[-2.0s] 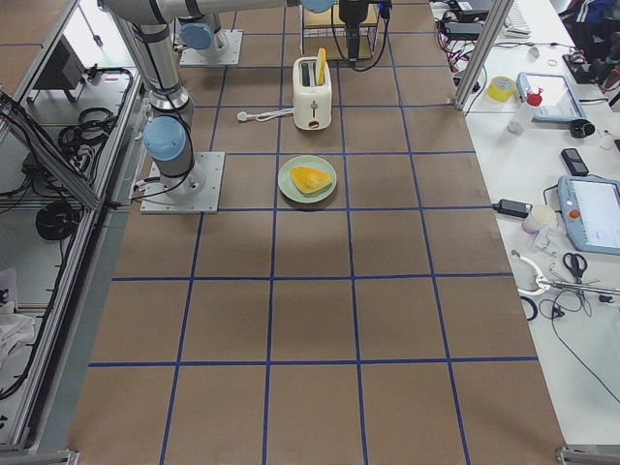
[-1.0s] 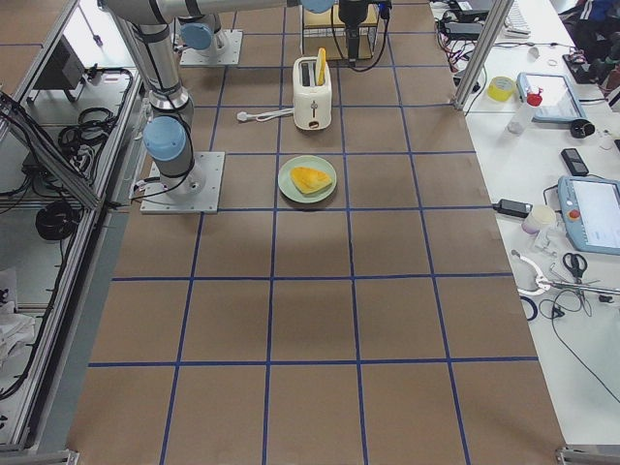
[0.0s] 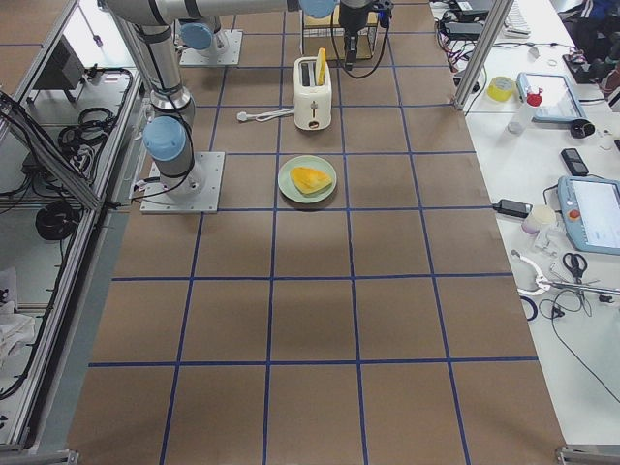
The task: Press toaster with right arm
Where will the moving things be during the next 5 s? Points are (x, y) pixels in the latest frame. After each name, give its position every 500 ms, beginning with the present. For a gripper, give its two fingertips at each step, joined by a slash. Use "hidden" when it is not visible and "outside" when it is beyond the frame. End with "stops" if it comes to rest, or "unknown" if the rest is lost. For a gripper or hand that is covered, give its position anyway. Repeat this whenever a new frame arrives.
black gripper: (349, 70)/(351, 70) (338, 84)/(340, 84) (327, 99)/(329, 99) (321, 103)/(323, 103) (317, 103)/(319, 103) (314, 102)/(316, 102) (313, 103)/(315, 103) (313, 104)/(315, 104) (313, 106)/(315, 106) stops

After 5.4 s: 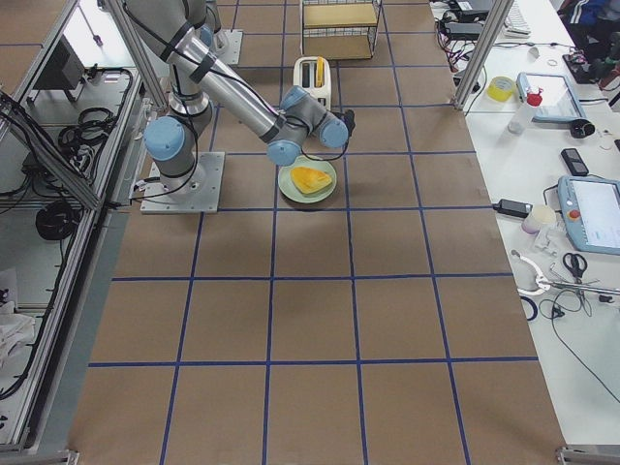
black gripper: (313, 112)/(315, 112) (313, 114)/(315, 114) (313, 115)/(315, 115) (317, 114)/(319, 114) (326, 111)/(328, 111) (335, 107)/(337, 107) (344, 102)/(346, 102) (353, 94)/(355, 94) (361, 87)/(363, 87) stops

